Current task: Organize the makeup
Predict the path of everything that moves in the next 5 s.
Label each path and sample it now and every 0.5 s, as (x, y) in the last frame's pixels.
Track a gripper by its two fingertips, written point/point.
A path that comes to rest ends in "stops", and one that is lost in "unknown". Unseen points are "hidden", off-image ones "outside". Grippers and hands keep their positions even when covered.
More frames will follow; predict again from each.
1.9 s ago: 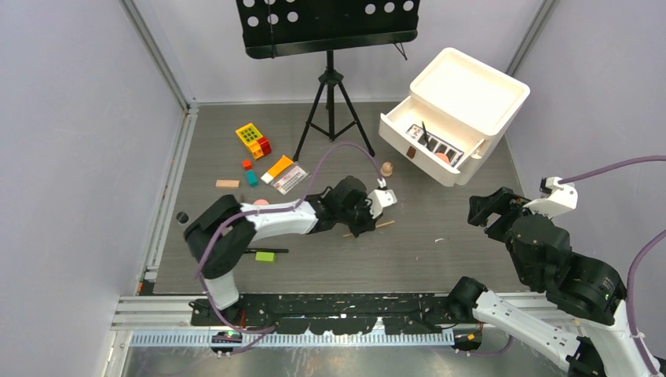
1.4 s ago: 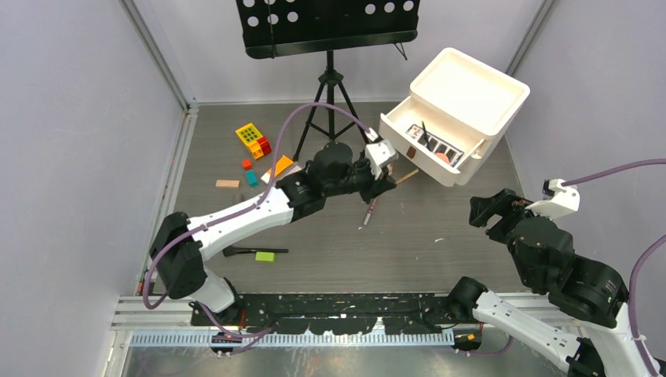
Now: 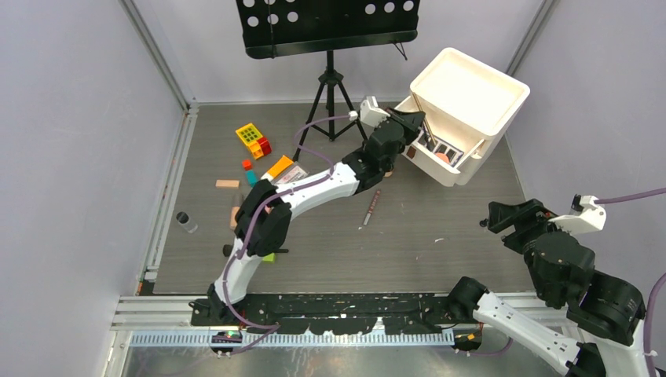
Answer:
thin wooden makeup brush: (424, 119) (438, 136) (450, 137) stops
robot's left gripper: (421, 114)/(422, 113) (424, 118)/(433, 111) (415, 128)/(431, 120) (362, 130)/(384, 125) (329, 181)/(358, 182) (301, 193)/(333, 193) (269, 214)/(301, 206) (240, 234)/(265, 212) (235, 259)/(246, 235) (246, 250)/(248, 230) (249, 252)/(251, 239)
robot's right gripper: (491, 202)/(514, 215) (496, 202)/(519, 216) (477, 180)/(507, 190) (418, 160)/(449, 163) (428, 168)/(460, 172) (424, 177)/(455, 178) (393, 177)/(423, 176) (373, 175)/(401, 172) stops

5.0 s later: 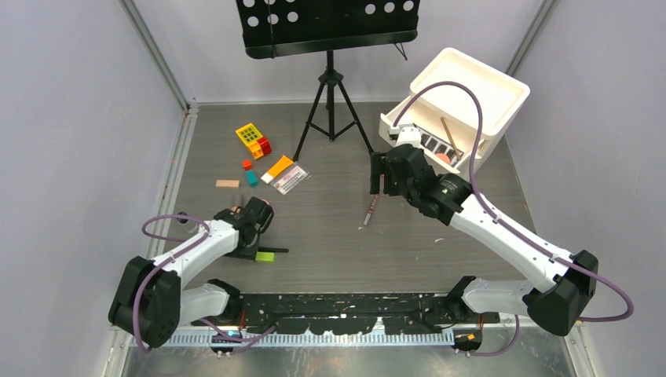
thin wooden makeup brush: (451, 137) (451, 137) (451, 137) (451, 137) (451, 137) (451, 137) (451, 137) (451, 137) (452, 137) (455, 136) (466, 130)
black makeup brush: (256, 250) (257, 245) (294, 214) (337, 183) (408, 145) (436, 129) (441, 134) (444, 136) (446, 136) (450, 136) (461, 129)
robot's left gripper: (249, 252)/(250, 239) (251, 244)/(251, 242) (249, 217)/(249, 215) (328, 177)/(329, 176) (406, 132)/(407, 131) (432, 129)/(435, 126) (426, 132)/(437, 120) (350, 136)/(375, 122) (264, 194)/(293, 181) (251, 198)/(281, 184) (253, 204)/(282, 191)
robot's right gripper: (373, 179)/(400, 176) (374, 178)/(402, 175) (380, 177)/(408, 175) (439, 160)/(469, 165) (487, 175)/(515, 186) (490, 180)/(518, 192) (488, 180)/(518, 192) (415, 174)/(446, 176) (399, 169)/(427, 173) (406, 162)/(434, 165) (422, 148)/(448, 154)

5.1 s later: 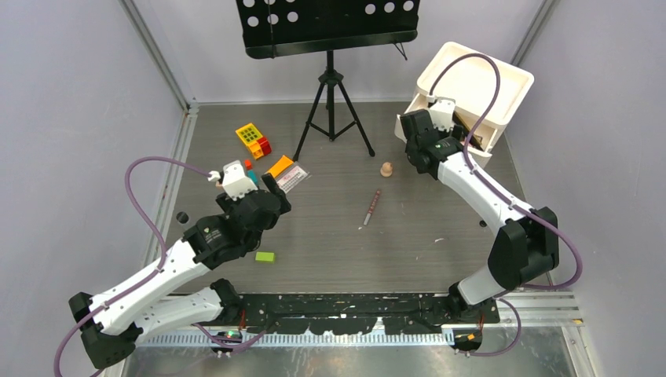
thin wooden makeup brush: (468, 129) (476, 115) (485, 107) hidden hidden hidden hidden hidden hidden (468, 116) (468, 116)
black makeup brush: (463, 127) (472, 114) (480, 105) hidden hidden hidden hidden hidden hidden (464, 115) (464, 115)
cream drawer organizer box: (467, 108) (476, 96) (481, 90) (481, 90) (481, 90) (481, 90) (480, 90) (479, 91) stops
robot's left gripper: (253, 204)/(282, 191) (254, 205)/(284, 193) (254, 207)/(283, 195) (255, 208)/(284, 196) (259, 205)/(288, 195) (257, 207)/(286, 197) (255, 209)/(284, 199) (255, 209)/(285, 199) (258, 209)/(287, 200) stops
robot's right gripper: (424, 144)/(451, 151) (436, 125)/(461, 134) (452, 108)/(476, 119) (456, 98)/(480, 110) (455, 97)/(478, 109) (455, 99)/(474, 110) (463, 104)/(463, 104) (456, 111)/(456, 111) (436, 127)/(436, 127) (398, 131)/(419, 136) (383, 153)/(403, 155)

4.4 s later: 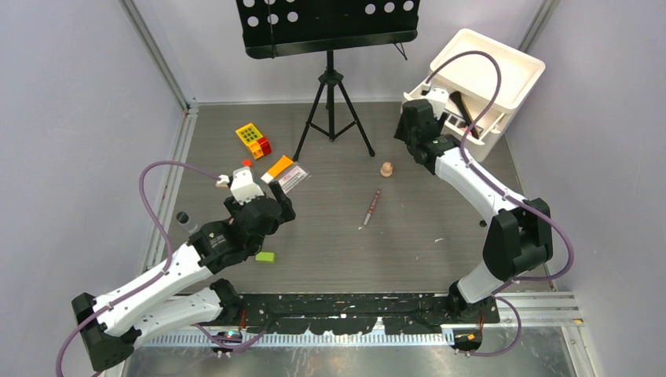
thin wooden makeup brush: (468, 116) (468, 116) (468, 116) (468, 116) (468, 116) hidden hidden hidden hidden (489, 114) (492, 111)
black makeup brush: (464, 115) (464, 115) (464, 115) (464, 115) (464, 115) hidden hidden hidden hidden (484, 110) (487, 107)
cream drawer organizer box: (476, 94) (476, 94) (476, 94) (476, 94) (476, 94) (476, 94) (476, 94) (476, 94) (481, 91) (486, 89) (488, 88)
robot's right gripper: (405, 128)/(425, 134) (384, 151)/(404, 153) (381, 163)/(399, 164) (386, 165)/(393, 165) (392, 130)/(400, 131) (452, 94)/(461, 98) (449, 91)/(470, 100) (423, 115)/(437, 120) (422, 118)/(439, 125) (438, 115)/(457, 122) (444, 112)/(464, 116)

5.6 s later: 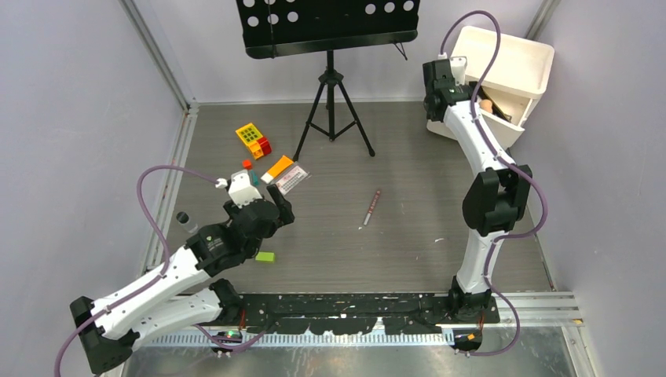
peach makeup sponge: (486, 105) hidden hidden hidden (495, 111) (495, 111) hidden hidden hidden hidden (495, 117)
robot's left gripper: (260, 213)/(288, 203) (265, 213)/(293, 204) (270, 213)/(299, 205) (274, 211)/(302, 204) (280, 209)/(309, 203) (282, 208)/(311, 201) (281, 208)/(309, 202) stops
robot's right gripper: (448, 114)/(474, 115) (480, 125)/(508, 131) (487, 130)/(515, 140) (503, 129)/(527, 146) (533, 124)/(555, 143) (519, 110)/(542, 128) (459, 81)/(480, 93) (451, 97)/(466, 104) (452, 107)/(460, 109) (452, 113)/(459, 115) (462, 104)/(483, 111)

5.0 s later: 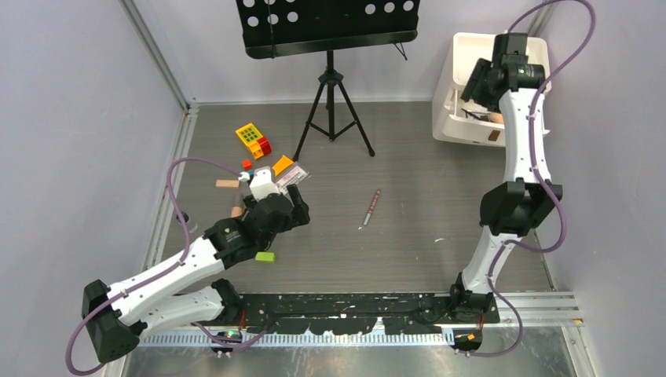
peach makeup sponge: (495, 117) (496, 116) (496, 111) (496, 106) (496, 102) hidden hidden hidden hidden hidden hidden
robot's left gripper: (278, 212)/(306, 206) (279, 208)/(307, 202) (286, 207)/(313, 203) (290, 207)/(317, 203) (292, 206)/(319, 203) (288, 210)/(316, 206) (283, 210)/(310, 205) (281, 209)/(309, 206) (280, 206)/(308, 204) (275, 204)/(304, 201) (272, 204)/(301, 201)
robot's right gripper: (468, 100)/(490, 108) (508, 140)/(523, 158) (516, 140)/(528, 157) (514, 125)/(526, 140) (493, 129)/(504, 143) (460, 83)/(474, 95) (461, 94)/(475, 106) (472, 110)/(486, 123) (466, 112)/(481, 120) (467, 114)/(479, 119) (472, 116)/(472, 117)

